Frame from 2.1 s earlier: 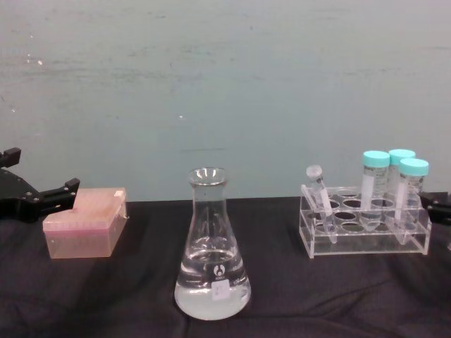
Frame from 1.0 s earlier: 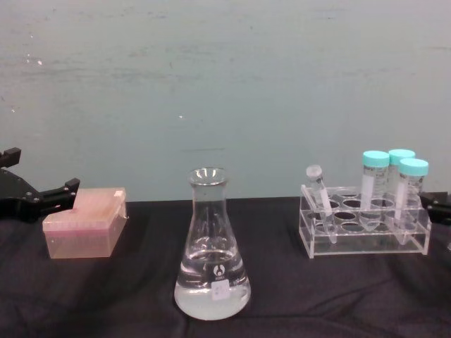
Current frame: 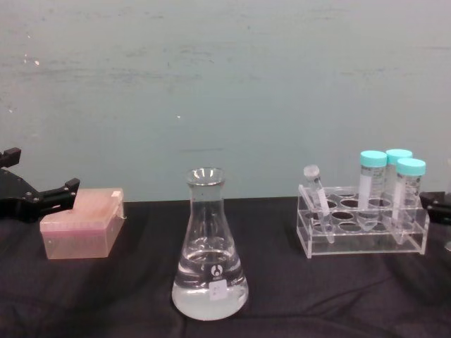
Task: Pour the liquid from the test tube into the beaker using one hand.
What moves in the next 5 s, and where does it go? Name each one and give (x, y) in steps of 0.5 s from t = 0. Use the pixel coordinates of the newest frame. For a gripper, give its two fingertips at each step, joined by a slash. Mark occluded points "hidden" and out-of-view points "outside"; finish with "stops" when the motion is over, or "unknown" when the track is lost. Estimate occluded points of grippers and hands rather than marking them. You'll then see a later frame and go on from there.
right gripper: (422, 197)/(450, 162) (422, 197)/(450, 162) (411, 192)/(445, 158) (382, 180)/(431, 146) (323, 164)/(366, 127) (297, 179)/(336, 141) (290, 195)/(326, 156) (292, 197)/(326, 161) (295, 196)/(326, 163) (302, 187)/(321, 170) (306, 185)/(325, 173)

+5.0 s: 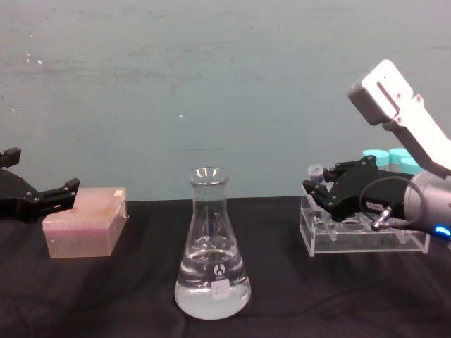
small clear test tube: (324, 201) (324, 194) (325, 187) (319, 168) (305, 129) (286, 128) (265, 136) (254, 142) (249, 146) (246, 142) (245, 139)
right gripper: (306, 185)/(325, 173) (307, 178)/(326, 167) (308, 172)/(328, 161) (303, 152)/(323, 142) (289, 114)/(311, 103) (265, 118)/(282, 103) (239, 132)/(249, 112) (224, 142)/(230, 119) (217, 149)/(221, 126) (213, 150)/(215, 127) (211, 150)/(213, 127)

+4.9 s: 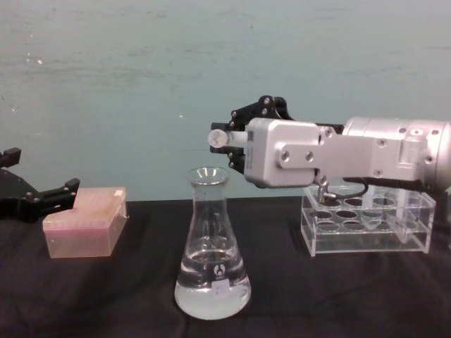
small clear test tube: (245, 139) (244, 138) (246, 135) (246, 134) (242, 132) (239, 131) (237, 130) (236, 131) (237, 132) (253, 116) (295, 96)
right gripper: (211, 149)/(213, 127) (211, 151)/(211, 127) (215, 151)/(214, 128) (216, 152)/(214, 129) (215, 153)/(211, 130) (214, 152)/(209, 130) (214, 152)/(206, 131) (216, 155)/(207, 135) (216, 156)/(207, 135) (217, 125)/(218, 102) (275, 84)/(294, 70)

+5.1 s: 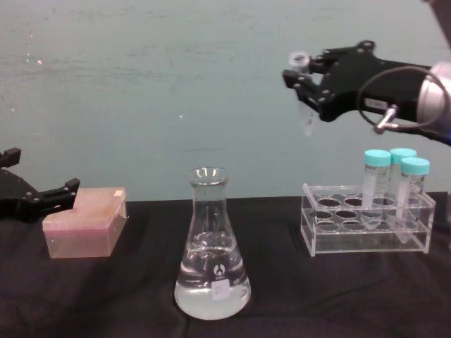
small clear test tube: (304, 92) (332, 115) (336, 136) (332, 151) (328, 167) (326, 174) (325, 180) (324, 189) (324, 200) (327, 199) (329, 199)
right gripper: (286, 76)/(309, 64) (319, 94)/(341, 87) (323, 115)/(345, 109) (318, 131)/(340, 124) (314, 146)/(335, 140) (312, 155)/(333, 148) (311, 160)/(331, 153) (310, 165)/(329, 156) (305, 166)/(327, 154) (298, 170)/(334, 150) (296, 171)/(337, 149)

